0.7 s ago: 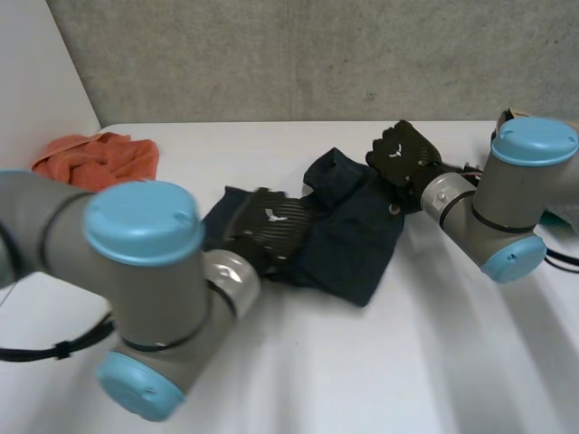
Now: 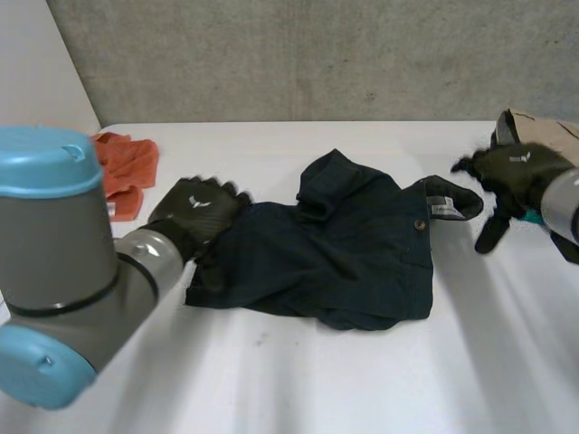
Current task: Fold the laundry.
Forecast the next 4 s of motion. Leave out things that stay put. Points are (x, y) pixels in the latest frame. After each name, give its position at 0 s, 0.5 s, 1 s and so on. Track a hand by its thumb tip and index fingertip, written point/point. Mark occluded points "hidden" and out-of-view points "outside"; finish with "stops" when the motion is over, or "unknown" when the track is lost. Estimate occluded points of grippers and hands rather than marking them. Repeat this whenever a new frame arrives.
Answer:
dark navy shorts: (330, 248) (336, 237) (336, 223) (322, 170) (299, 148) (282, 209) (285, 214) (300, 231) (312, 50)
left robot hand: (215, 286)/(248, 199) (211, 241)/(232, 190) (211, 193)/(225, 165) (201, 136)/(211, 108) (181, 141)/(190, 113) (183, 199)/(194, 173) (173, 191)/(184, 167) (147, 206)/(159, 181) outside
right robot hand: (481, 249)/(453, 169) (435, 246)/(419, 193) (408, 217)/(398, 186) (400, 122)/(387, 97) (381, 112)/(365, 84) (371, 246)/(360, 204) (387, 253)/(380, 205) (432, 181)/(420, 154) outside

